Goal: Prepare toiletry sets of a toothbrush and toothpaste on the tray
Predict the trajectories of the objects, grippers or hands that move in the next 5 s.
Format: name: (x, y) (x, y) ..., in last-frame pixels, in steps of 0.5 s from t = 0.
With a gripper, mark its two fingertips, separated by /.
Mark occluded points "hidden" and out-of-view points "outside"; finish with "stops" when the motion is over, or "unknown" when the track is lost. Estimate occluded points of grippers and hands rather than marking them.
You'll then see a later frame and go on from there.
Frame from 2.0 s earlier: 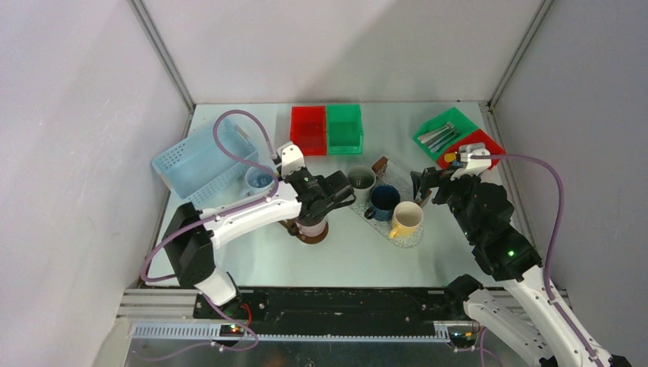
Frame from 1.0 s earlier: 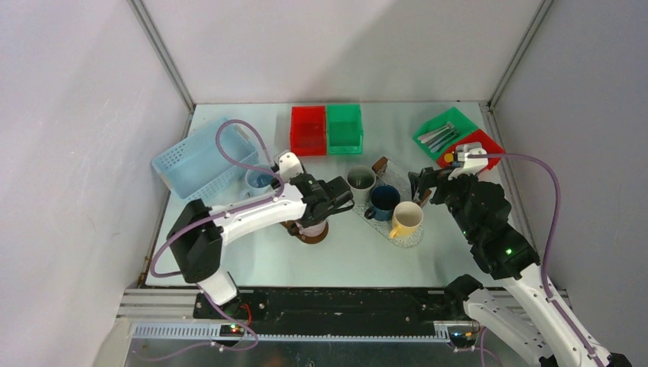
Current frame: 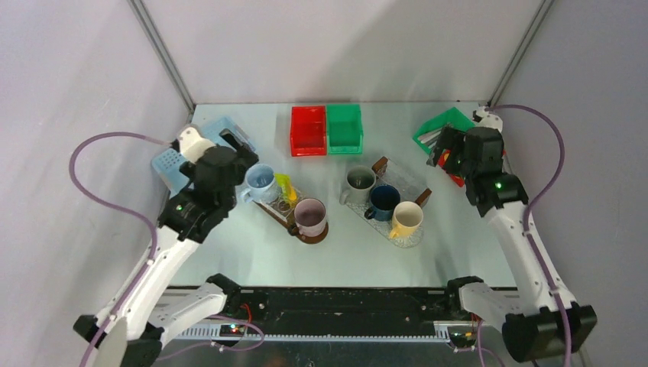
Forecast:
lime green toothpaste tube: hidden (469, 168) (469, 168) (466, 162) (458, 144) (450, 126) (419, 125) (378, 130) (338, 135) (331, 139) (329, 147)
robot's left gripper: (220, 165)/(246, 145) (230, 163)/(261, 155) (230, 159)/(261, 154) (231, 160)/(262, 155) (233, 159)/(264, 156) (245, 154)/(275, 153) (276, 144)/(301, 141) (315, 144)/(335, 138) (336, 147)/(353, 140) (343, 144)/(346, 143) (336, 146)/(339, 147)
robot's right gripper: (432, 152)/(463, 162) (458, 166)/(477, 183) (459, 165)/(470, 180) (455, 168)/(460, 178) (458, 164)/(463, 171) (443, 149)/(450, 155) (399, 146)/(409, 146) (365, 154)/(375, 150) (343, 163)/(353, 158) (340, 167)/(349, 162) (352, 172)/(376, 154)

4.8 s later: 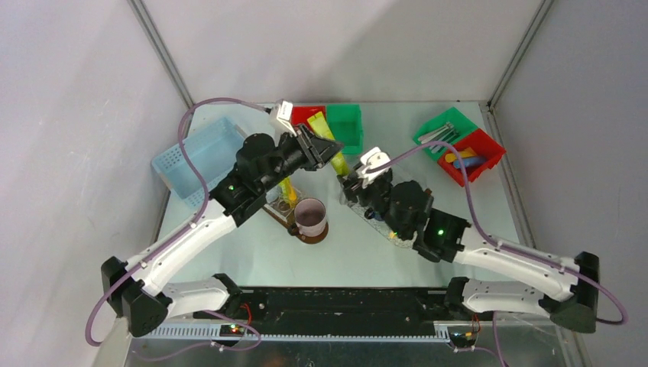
lime green toothpaste tube: (328, 142) (332, 158) (340, 168) (345, 177) (347, 182) (363, 167) (386, 154) (396, 150) (391, 157) (392, 163) (391, 165)
robot's left gripper: (338, 144)/(341, 143) (341, 163)/(344, 166) (349, 173)/(351, 177) (356, 181)/(357, 185) (358, 184)/(358, 190) (343, 157)/(353, 182) (244, 124)/(277, 131) (192, 154)/(226, 143) (177, 156)/(209, 140) stops
robot's right gripper: (340, 174)/(361, 159) (374, 153)/(394, 135) (354, 155)/(362, 134) (341, 159)/(343, 144) (340, 155)/(340, 155) (357, 140)/(357, 140) (387, 124)/(387, 124) (394, 126)/(394, 126) (388, 134)/(388, 134) (388, 142)/(388, 142) (387, 146)/(387, 146)

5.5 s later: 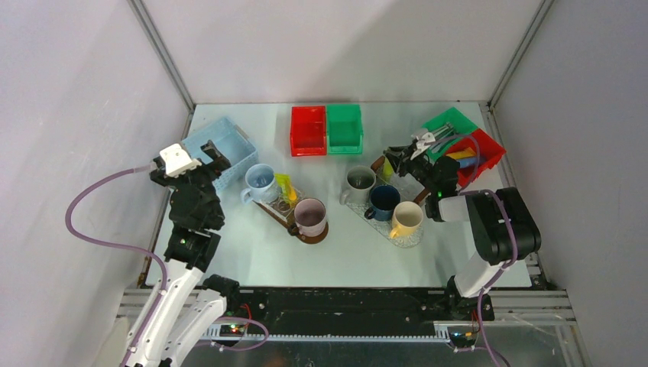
blue toothpaste tube: (469, 162) (469, 162) (469, 162) (469, 162) (469, 162) (469, 162) (472, 162) (474, 153) (445, 118) (402, 103) (357, 112)
robot's left gripper: (176, 157)/(208, 140) (174, 157)/(206, 140) (169, 158)/(202, 140) (168, 158)/(200, 141) (168, 158)/(200, 141) (168, 158)/(200, 141) (169, 158)/(201, 140) (185, 145)/(218, 133) (216, 134)/(245, 129) (254, 133)/(277, 131) (302, 132)/(321, 133)
robot's right gripper: (385, 149)/(389, 146) (389, 140)/(414, 125) (446, 119)/(474, 128) (462, 145)/(478, 163) (466, 152)/(471, 165) (462, 160)/(466, 170) (463, 161)/(465, 168) (473, 152)/(476, 159) (451, 132)/(456, 138) (395, 127)/(403, 128) (360, 143)/(367, 141)

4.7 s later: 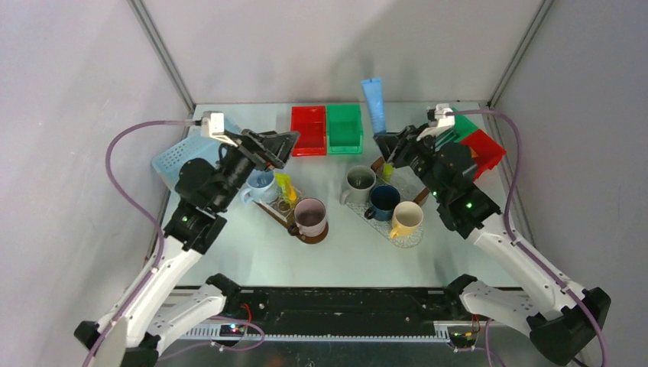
blue toothpaste tube: (375, 105) (343, 116) (328, 120) (325, 122) (324, 127) (330, 145) (344, 163) (351, 174) (359, 174) (384, 164) (406, 158)
robot's left gripper: (277, 131)/(297, 132) (318, 133)/(335, 136) (332, 136)/(346, 138) (338, 135)/(344, 136) (335, 139)/(339, 139) (333, 157)/(336, 159) (348, 171)/(351, 176) (355, 180)/(357, 184) (353, 174)/(359, 190) (305, 144)/(328, 159) (216, 139)/(249, 135)
robot's right gripper: (377, 134)/(385, 133) (350, 148)/(357, 145) (339, 154)/(346, 149) (337, 155)/(344, 150) (332, 160)/(350, 147) (355, 161)/(373, 144) (353, 149)/(364, 133) (349, 146)/(352, 139) (351, 145)/(351, 145) (392, 134)/(392, 134) (409, 136)/(409, 136)

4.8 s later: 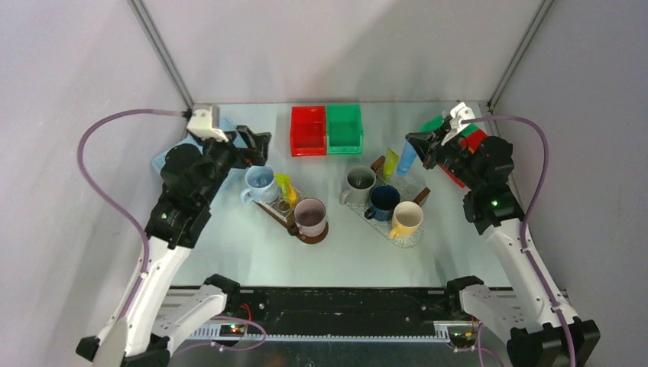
blue toothpaste tube: (407, 156) (405, 161) (403, 166) (402, 170) stops
robot's left gripper: (236, 132)/(268, 133) (200, 156)/(232, 145) (186, 157)/(218, 142) stops
robot's right gripper: (408, 134)/(408, 134) (406, 145)/(406, 145) (401, 148)/(401, 148) (400, 151)/(400, 151) (398, 158)/(399, 158) (396, 159)/(400, 156) (407, 148)/(427, 136) (454, 122)/(480, 132) (468, 133)/(479, 154) (468, 141)/(471, 155) (459, 153)/(461, 165)

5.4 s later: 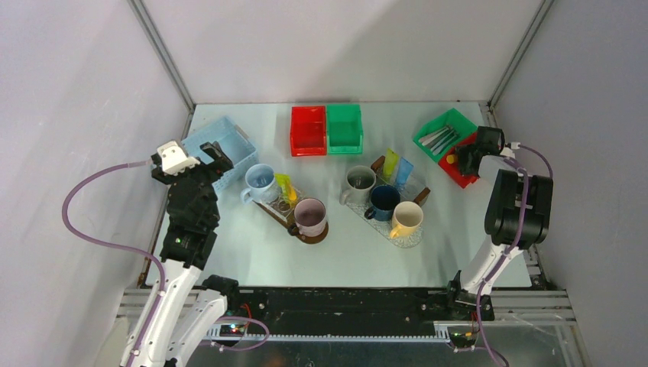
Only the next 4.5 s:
orange toothpaste tube: (463, 155) (464, 153) (469, 139) (452, 112) (401, 100) (355, 114) (330, 127) (327, 129) (325, 131) (328, 146)
robot's left gripper: (183, 157)/(214, 142) (181, 158)/(213, 142) (187, 154)/(218, 141) (207, 135)/(237, 129) (261, 136)/(286, 139) (289, 129)/(308, 134) (317, 128)/(330, 131) (335, 133)/(342, 135) (339, 136)/(341, 136) (337, 149)/(339, 150)
robot's right gripper: (457, 152)/(459, 164) (458, 155)/(459, 162) (466, 144)/(468, 152) (444, 122)/(449, 127) (399, 117)/(404, 119) (360, 134)/(365, 131) (338, 149)/(342, 144) (333, 153)/(338, 148) (333, 153)/(337, 148) (348, 157)/(357, 146)

